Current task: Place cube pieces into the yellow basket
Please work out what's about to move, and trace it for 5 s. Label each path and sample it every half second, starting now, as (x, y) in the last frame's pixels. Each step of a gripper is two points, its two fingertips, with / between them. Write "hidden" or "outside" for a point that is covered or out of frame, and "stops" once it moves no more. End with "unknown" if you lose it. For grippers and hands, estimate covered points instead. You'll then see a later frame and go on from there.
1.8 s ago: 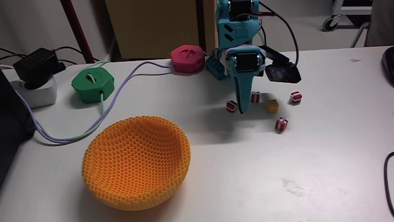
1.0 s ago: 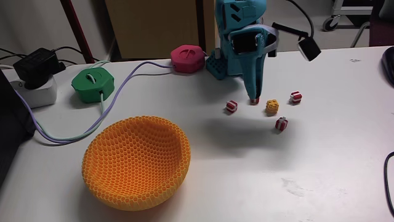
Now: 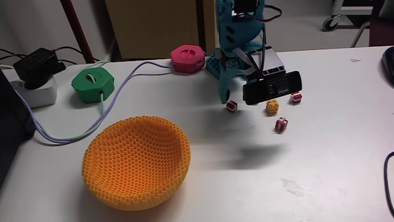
red and white cube: (231, 106) (231, 106) (234, 106) (201, 125) (173, 151) (143, 172) (138, 171) stops
red and white cube: (255, 97) hidden hidden hidden hidden (255, 97) (255, 97) (255, 97) (253, 98) (252, 99) (206, 113)
teal gripper: (223, 104)/(249, 100) (221, 109)/(243, 106) (227, 109)/(239, 107) (191, 127)/(205, 125) (163, 122)/(187, 120) (160, 114)/(188, 110) (232, 101)/(253, 94) (246, 96)/(266, 90) (244, 99)/(261, 95) (247, 104)/(257, 101) (198, 118)/(213, 117)

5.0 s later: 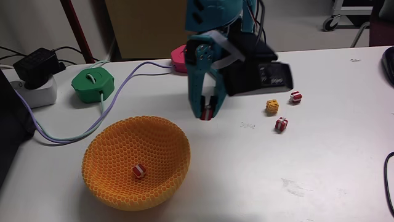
red and white cube: (139, 171) (134, 174) (131, 177) (132, 177) (134, 177) stops
red and white cube: (206, 113) (167, 143) (136, 166) (138, 166) (139, 166) (140, 165) (140, 165) (136, 163) (138, 164) stops
red and white cube: (281, 124) (281, 124) (281, 124) (281, 124) (281, 124) (282, 124) (268, 116) (176, 152) (150, 172) stops
teal gripper: (198, 118)/(213, 117) (164, 123)/(191, 122) (146, 127)/(181, 126) (190, 128)/(219, 125) (234, 129)/(256, 125) (273, 130)/(287, 125) (261, 122)/(274, 116) (149, 120)/(180, 120) (215, 118)/(241, 112) (251, 106)/(273, 101) (257, 105)/(278, 101)

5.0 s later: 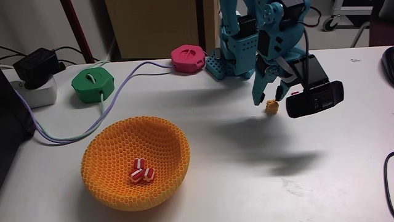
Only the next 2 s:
yellow cube: (272, 106) (272, 106) (269, 108) (181, 110) (149, 147)
teal gripper: (257, 105)/(278, 101) (259, 109)/(279, 104) (260, 115)/(275, 110) (167, 114)/(189, 117) (172, 114)/(199, 116)

